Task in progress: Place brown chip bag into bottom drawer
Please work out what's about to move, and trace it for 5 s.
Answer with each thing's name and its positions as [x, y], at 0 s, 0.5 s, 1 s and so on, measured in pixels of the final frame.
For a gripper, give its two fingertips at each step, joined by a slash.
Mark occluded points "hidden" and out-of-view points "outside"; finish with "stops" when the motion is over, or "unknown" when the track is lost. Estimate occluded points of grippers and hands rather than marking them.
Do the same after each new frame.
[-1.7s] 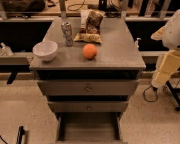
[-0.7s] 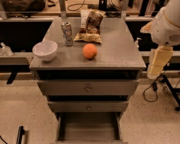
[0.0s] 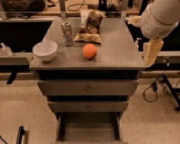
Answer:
robot gripper: [129, 22]/[148, 66] [125, 22]/[146, 63] [117, 20]/[140, 56] [108, 17]/[132, 46] [98, 14]/[125, 37] [97, 13]/[124, 35] [92, 12]/[119, 32] [86, 13]/[114, 29] [79, 15]/[107, 30] [78, 20]/[100, 31] [80, 25]/[96, 32]

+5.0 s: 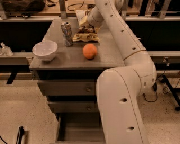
brown chip bag: [86, 26] [85, 24] [88, 17] [93, 8] [96, 8] [99, 11] [102, 14] [118, 25] [123, 29] [118, 36] [106, 64]
robot gripper: [80, 25]/[96, 32] [83, 25]/[93, 30] [87, 18]/[95, 21] [92, 7]/[100, 12] [97, 5]/[103, 12] [100, 7]/[107, 15] [103, 9]/[110, 18] [123, 22]/[127, 32] [128, 27]/[132, 37] [122, 35]/[128, 44] [113, 64]/[120, 70]

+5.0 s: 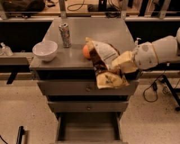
brown chip bag: [106, 64] [108, 85] [110, 96] [111, 103] [110, 113] [113, 122] [107, 125] [99, 128] [91, 128] [87, 129] [91, 131]
robot gripper: [113, 64]/[120, 70] [114, 84]/[120, 87] [115, 95]/[120, 97] [116, 103]/[120, 104] [114, 113]/[119, 113] [118, 121]/[122, 119] [113, 124]/[116, 121] [106, 128]/[108, 123] [98, 129]/[100, 121] [93, 130]/[95, 121] [96, 132]/[99, 124]

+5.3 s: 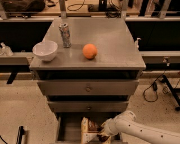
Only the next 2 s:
brown chip bag: [94, 132] [96, 130] [97, 127] [97, 129] [98, 130]
robot gripper: [99, 133]/[102, 126] [100, 131]/[103, 124] [102, 129]/[104, 122] [102, 131]/[104, 121] [103, 134]/[105, 115]

